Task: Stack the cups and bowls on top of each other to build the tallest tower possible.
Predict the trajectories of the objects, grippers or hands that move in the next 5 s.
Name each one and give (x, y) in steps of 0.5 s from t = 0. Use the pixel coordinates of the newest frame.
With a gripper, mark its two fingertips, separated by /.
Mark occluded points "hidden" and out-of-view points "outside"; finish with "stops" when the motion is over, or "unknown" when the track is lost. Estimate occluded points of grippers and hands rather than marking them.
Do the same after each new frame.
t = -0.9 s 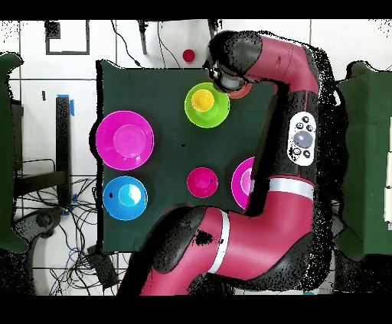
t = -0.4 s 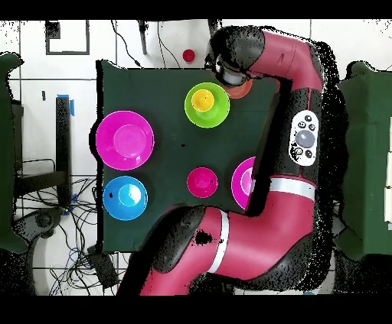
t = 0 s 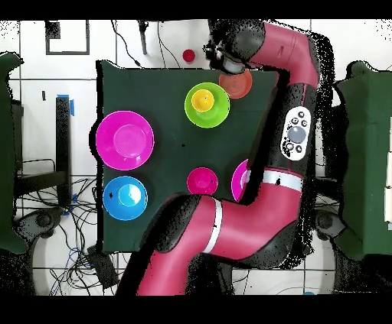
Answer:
orange bowl: (236, 83) (236, 83) (236, 83) (236, 83) (236, 83) (240, 81) (242, 78) (250, 69) (271, 46) (293, 20) hidden
gripper: (231, 59)/(231, 59) (218, 71)/(222, 72) (214, 74)/(225, 77) (216, 74)/(227, 77) (220, 72)/(230, 75) (228, 71)/(228, 71) (227, 69)/(227, 69) (233, 70)/(233, 70) (257, 44)/(257, 44) (278, 13)/(278, 13) outside

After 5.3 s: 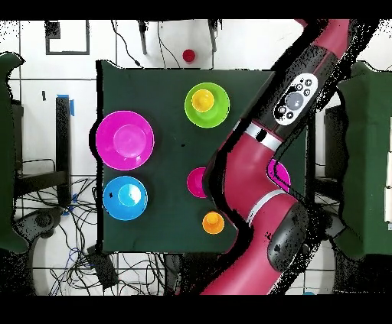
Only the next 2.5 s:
orange bowl: hidden (262, 35) (220, 67) hidden hidden hidden
gripper: outside outside outside (217, 6)/(232, 5) (203, 21)/(217, 23) (203, 40)/(216, 42)

